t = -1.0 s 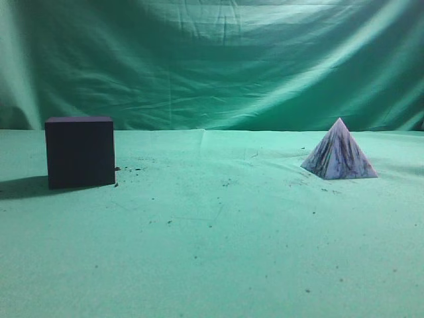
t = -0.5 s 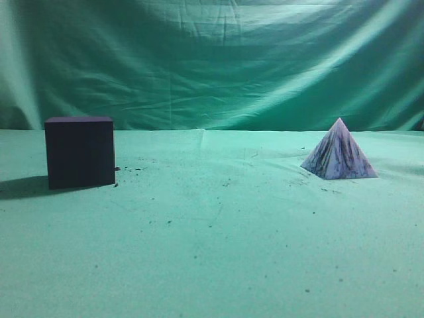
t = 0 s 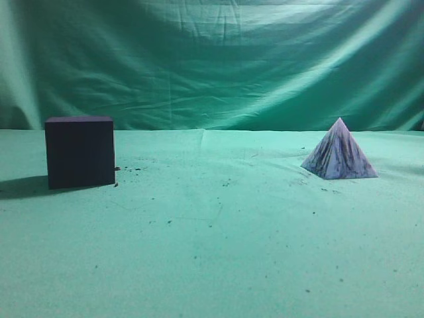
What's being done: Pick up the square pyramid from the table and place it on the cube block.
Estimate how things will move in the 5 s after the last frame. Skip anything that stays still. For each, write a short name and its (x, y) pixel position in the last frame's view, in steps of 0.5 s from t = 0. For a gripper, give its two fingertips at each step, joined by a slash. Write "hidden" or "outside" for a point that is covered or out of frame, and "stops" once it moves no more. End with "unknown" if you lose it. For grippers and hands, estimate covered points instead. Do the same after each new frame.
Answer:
marbled square pyramid: (339, 155) (339, 155) (339, 155) (339, 155) (339, 155) (335, 154) (300, 114) (257, 64) (192, 37) (82, 76) (69, 95)
black robot gripper: outside outside outside outside (302, 113)/(380, 115) (297, 162)/(364, 158) (266, 132)/(324, 127) (229, 83)/(279, 77) (167, 55)/(213, 49) (53, 93)/(107, 89) (44, 92)/(92, 87)

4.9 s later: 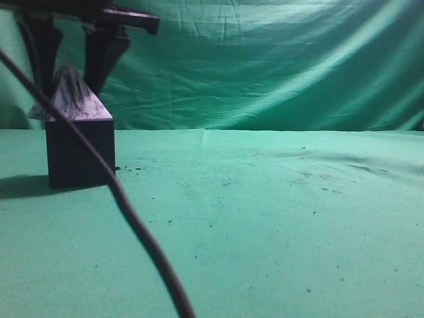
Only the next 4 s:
black robot gripper: (45, 106)/(91, 99) (40, 20)/(101, 25) outside outside outside outside outside outside outside

